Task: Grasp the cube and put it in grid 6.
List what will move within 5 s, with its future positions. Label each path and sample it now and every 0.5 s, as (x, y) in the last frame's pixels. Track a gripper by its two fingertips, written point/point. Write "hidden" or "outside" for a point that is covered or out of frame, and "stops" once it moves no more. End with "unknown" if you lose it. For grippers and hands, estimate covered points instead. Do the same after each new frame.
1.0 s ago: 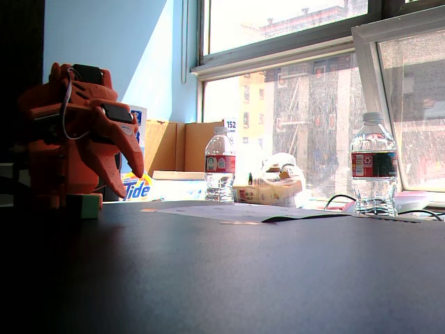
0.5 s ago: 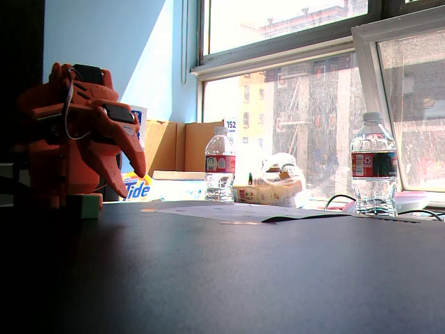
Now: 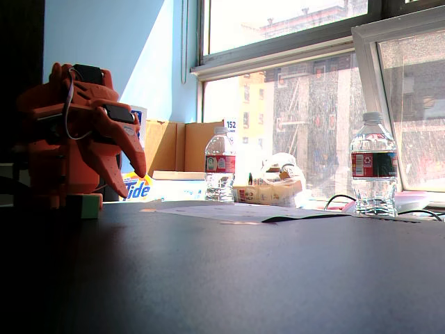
small green cube: (83, 207) (83, 207) (83, 207) (83, 207) (83, 207) (83, 207) (83, 207) (83, 207) (81, 207) (73, 207) (78, 207)
orange robot gripper: (126, 198)/(142, 177) (126, 198)/(142, 177) (118, 202)/(135, 184) (108, 194)/(126, 176) (98, 189)/(120, 174) (91, 191)/(117, 184) (85, 194)/(113, 194) (70, 195)/(99, 199) (57, 196)/(81, 201) (54, 196)/(59, 196) (61, 203)/(92, 210)

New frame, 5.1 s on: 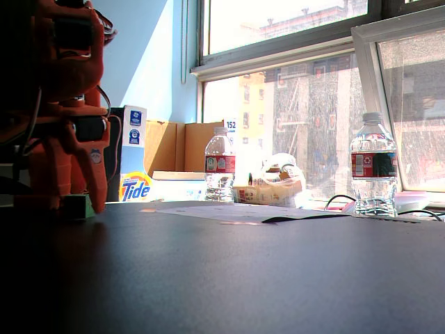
small green cube: (79, 207) (75, 204) (108, 175) (179, 173) (195, 187) (210, 200) (216, 205) stops
orange robot gripper: (63, 204)/(99, 213) (67, 206)/(86, 216) (100, 179)/(121, 188) (169, 175)/(192, 184) (181, 182)/(223, 187) (193, 190)/(254, 191) (165, 157)/(209, 153) (124, 153)/(128, 149) (127, 195)/(131, 190) (129, 205)/(132, 200) (124, 204)/(127, 199)

